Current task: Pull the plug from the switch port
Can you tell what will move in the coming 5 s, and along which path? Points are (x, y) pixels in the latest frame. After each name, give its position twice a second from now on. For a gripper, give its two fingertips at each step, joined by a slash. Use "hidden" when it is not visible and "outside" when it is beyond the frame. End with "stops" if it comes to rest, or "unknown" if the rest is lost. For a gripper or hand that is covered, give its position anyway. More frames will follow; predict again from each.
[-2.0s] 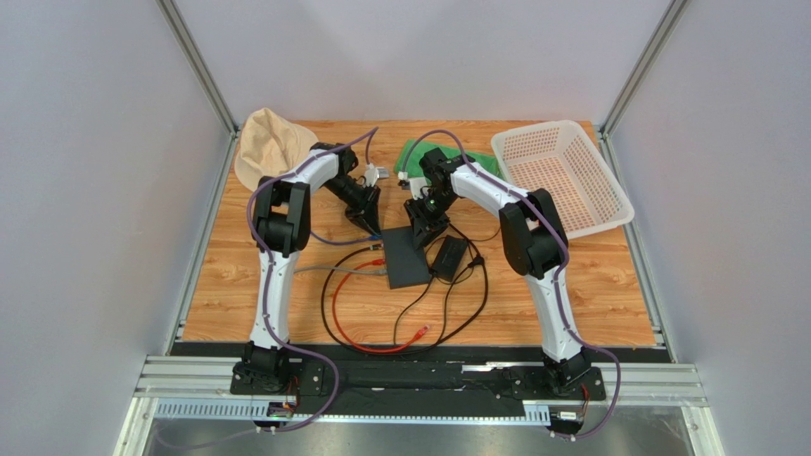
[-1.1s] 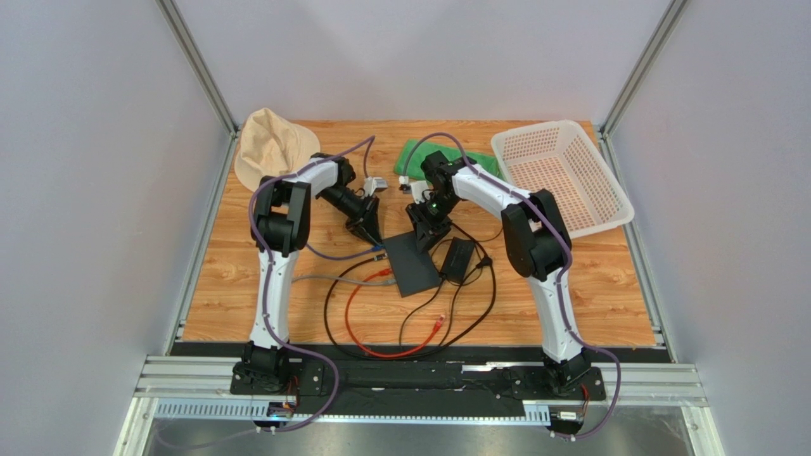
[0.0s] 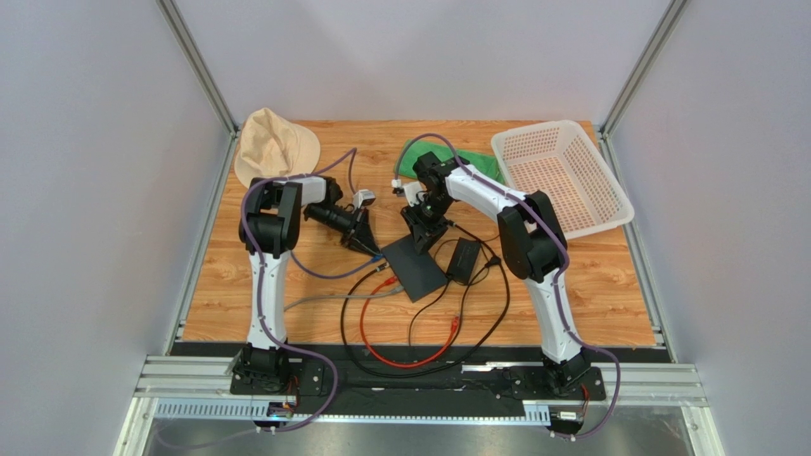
blue ethernet cable: (310, 270) (307, 277) (307, 277) (307, 277) (310, 277) (317, 276) (314, 282) (314, 284) (305, 291) (280, 219) (278, 221)
black ethernet cable: (426, 314) (427, 317) (427, 317) (427, 317) (432, 315) (442, 312) stops
red ethernet cable: (402, 328) (404, 331) (404, 331) (404, 331) (410, 329) (421, 326) stops
robot's left gripper: (380, 255)/(380, 255) (376, 258)/(376, 258) (376, 260)/(379, 258) (378, 260)/(378, 260) (384, 254)/(384, 254) (394, 255)/(394, 255) (387, 258)/(387, 258) (388, 260)/(388, 260) (376, 267)/(376, 267) (347, 183)/(347, 183) (352, 218)/(353, 218)
robot's right gripper: (418, 254)/(425, 250) (414, 253)/(421, 249) (414, 252)/(420, 249) (414, 252)/(420, 249) (409, 229)/(414, 225) (409, 256)/(409, 256) (408, 256)/(408, 256) (407, 256)/(407, 256) (408, 255)/(408, 255) (410, 246)/(410, 246) (415, 234)/(415, 234)

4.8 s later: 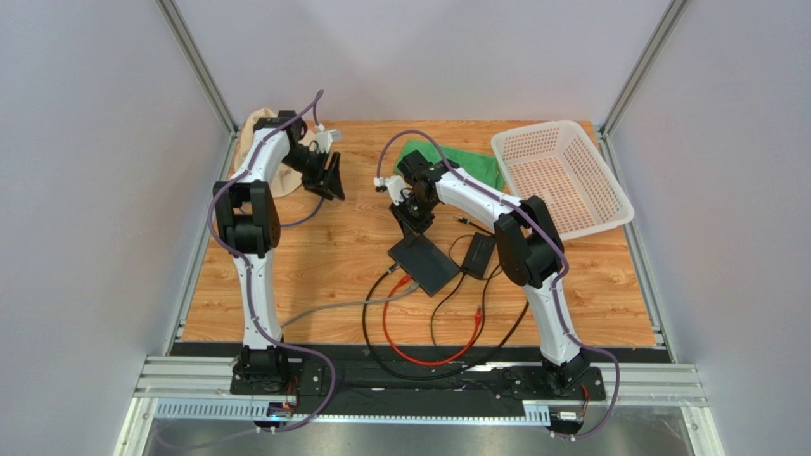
robot's left gripper: (335, 199)/(345, 199) (378, 250)/(378, 250) (388, 248)/(388, 248) (391, 232)/(391, 232) (387, 257)/(387, 257) (396, 225)/(396, 225) (383, 249)/(385, 248) (386, 253)/(389, 251) (395, 262)/(399, 259) stops
robot's right gripper: (410, 242)/(410, 242) (428, 220)/(428, 220) (445, 242)/(445, 242) (454, 237)/(454, 237) (454, 238)/(454, 238) (455, 241)/(455, 241) (443, 246)/(443, 246) (431, 240)/(431, 240) (425, 258)/(425, 258) stops

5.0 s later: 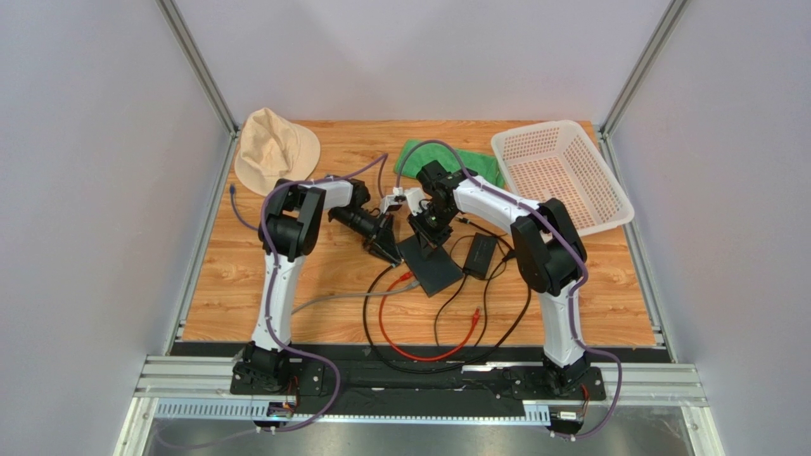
black ethernet cable: (447, 310) (447, 310) (447, 310) (447, 310) (445, 313) (441, 310) (392, 267) (409, 263) stops
robot's left gripper: (400, 263)/(402, 262) (400, 263)/(401, 262) (399, 264)/(400, 263) (399, 263)/(400, 262) (393, 267)/(394, 266) (379, 259)/(381, 259) (298, 195)/(300, 196) (303, 191)/(315, 197) (353, 225)/(362, 224) (363, 252)/(373, 250) (360, 256)/(370, 253)
robot's right gripper: (424, 259)/(424, 259) (424, 259)/(424, 259) (425, 259)/(425, 259) (424, 259)/(424, 259) (424, 259)/(424, 259) (424, 259)/(424, 259) (424, 258)/(424, 258) (424, 258)/(424, 258) (425, 256)/(425, 256) (450, 268)/(454, 254) (479, 302)/(480, 283)

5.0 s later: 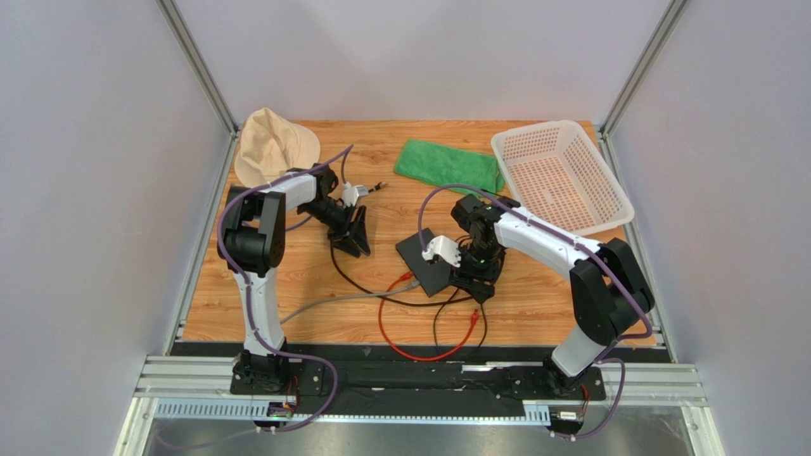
grey ethernet cable: (346, 296) (346, 296) (346, 296) (346, 296) (348, 274) stops
robot's left gripper: (360, 256)/(370, 253) (359, 256)/(369, 254) (361, 254)/(371, 252) (380, 256)/(387, 253) (418, 241)/(424, 238) (399, 242)/(407, 240) (395, 236)/(403, 236) (400, 248)/(408, 248) (403, 252)/(410, 251) (414, 256)/(419, 254) (417, 260)/(421, 259)
robot's right gripper: (479, 302)/(480, 283) (470, 298)/(470, 294) (438, 292)/(439, 288) (438, 216)/(451, 200) (449, 231)/(467, 218) (448, 249)/(462, 237) (450, 252)/(450, 252) stops

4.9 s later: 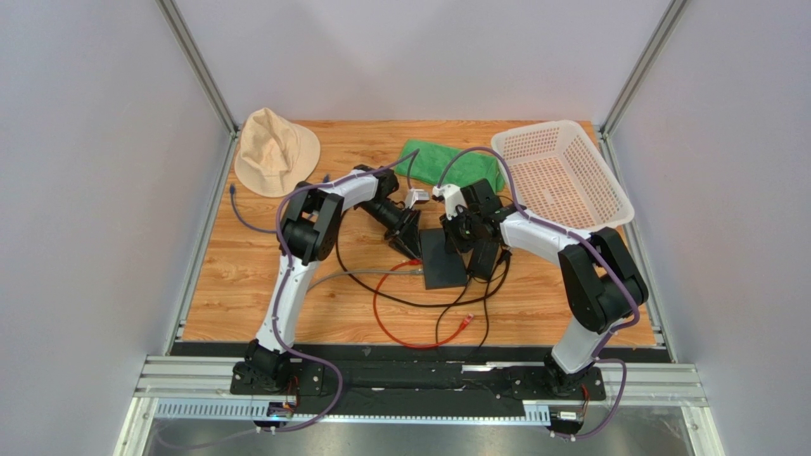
red ethernet cable: (412, 313) (412, 313) (412, 313) (412, 313) (412, 314) (413, 317) (413, 318) (411, 319) (408, 321) (406, 317) (386, 280)
robot's left gripper: (417, 260)/(421, 258) (418, 261)/(421, 259) (418, 261)/(422, 260) (418, 262)/(420, 262) (417, 265)/(421, 263) (418, 268)/(419, 267) (418, 268)/(419, 268) (415, 266)/(416, 266) (407, 274)/(408, 274) (403, 266)/(403, 266) (357, 219)/(367, 224)

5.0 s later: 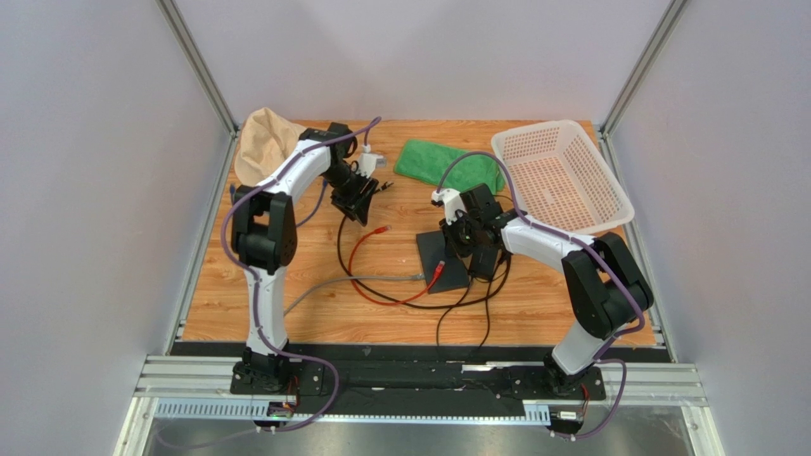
red ethernet cable: (384, 276) (384, 276) (382, 276) (353, 279) (318, 254) (324, 205) stops
robot's left gripper: (356, 221)/(366, 225) (353, 241)/(363, 245) (354, 247)/(356, 248) (347, 258)/(347, 258) (323, 191)/(323, 191) (328, 150)/(331, 165) (377, 213)/(378, 215) (408, 252)/(408, 252) (417, 225)/(418, 225) (400, 242)/(404, 243) (407, 257)/(414, 258)
robot's right gripper: (447, 254)/(447, 254) (447, 254)/(447, 254) (447, 254)/(447, 254) (447, 254)/(447, 254) (447, 254)/(447, 254) (450, 257)/(450, 257) (450, 257)/(450, 257) (460, 242)/(460, 242) (468, 254)/(468, 254) (457, 265)/(457, 265) (447, 266)/(447, 266)

